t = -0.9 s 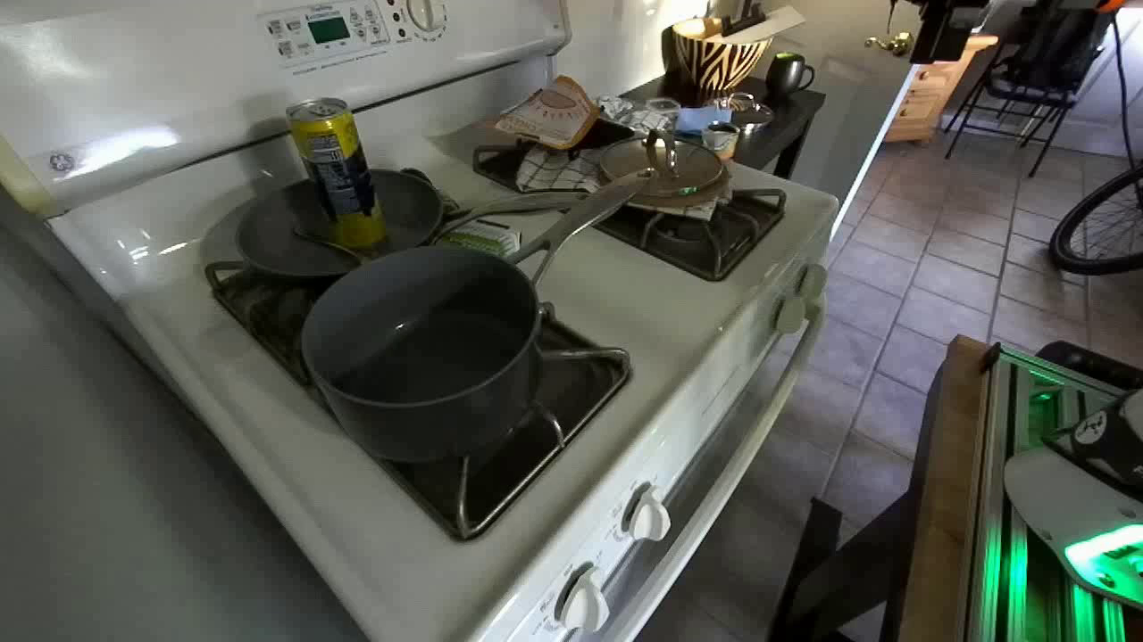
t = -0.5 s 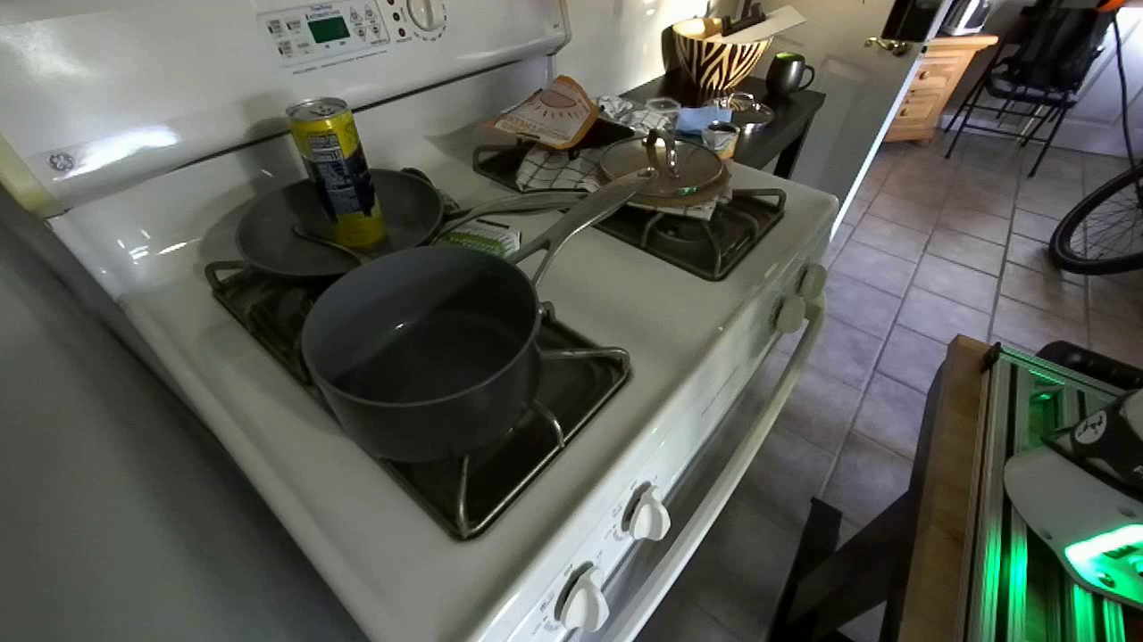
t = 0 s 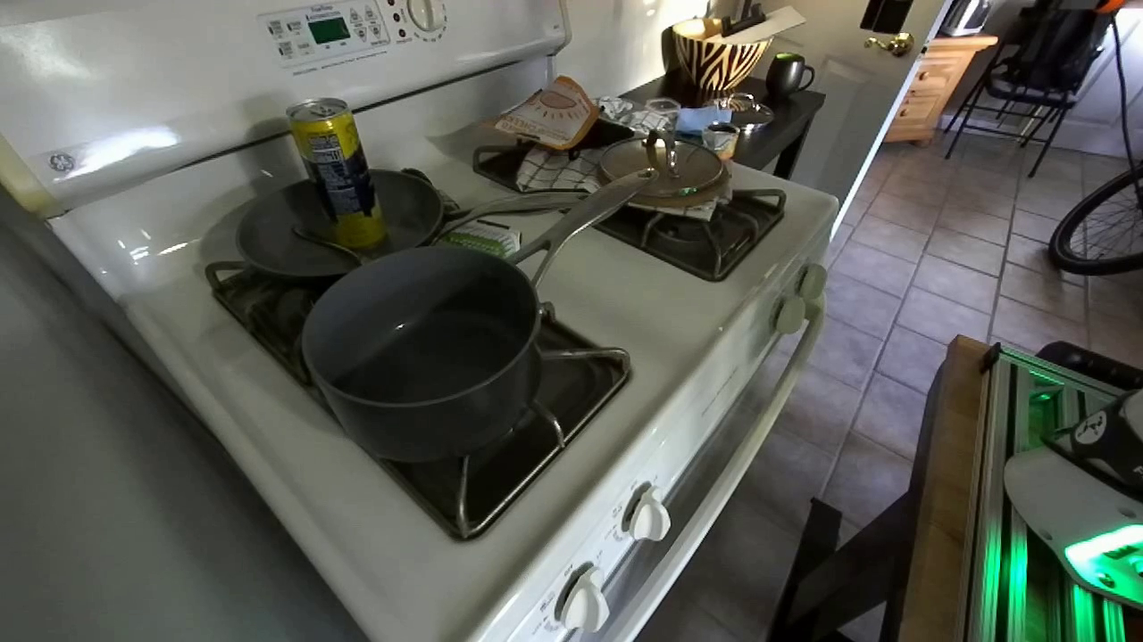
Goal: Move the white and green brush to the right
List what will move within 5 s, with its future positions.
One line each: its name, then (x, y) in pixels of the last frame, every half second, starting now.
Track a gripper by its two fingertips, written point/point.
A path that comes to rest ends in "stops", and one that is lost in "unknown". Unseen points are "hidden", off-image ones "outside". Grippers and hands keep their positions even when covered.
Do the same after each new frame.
white and green brush: (479, 239) (479, 239) (479, 239) (479, 239) (479, 239) (479, 239) (479, 239) (485, 228) (505, 195) (524, 163) (552, 118)
gripper: (871, 29)/(884, 34) (733, 32)/(725, 31) (614, 110)/(594, 118) (603, 110)/(582, 117) (566, 144)/(538, 156) (526, 201)/(513, 210) (507, 220)/(495, 230) (507, 229)/(502, 234) (509, 218)/(503, 224) (548, 166)/(544, 172) (589, 100)/(582, 104)

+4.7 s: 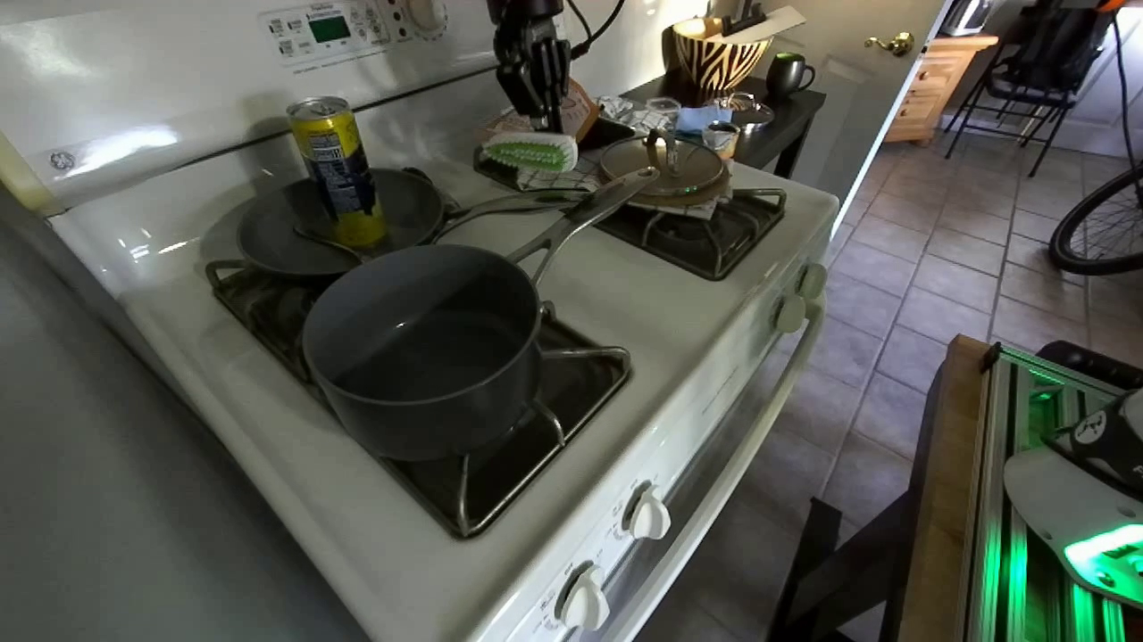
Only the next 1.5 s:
white and green brush: (530, 152) (563, 101) (570, 87) (543, 125)
gripper: (556, 143)/(551, 148) (610, 83)/(603, 88) (593, 67)/(585, 71) (580, 101)/(573, 108)

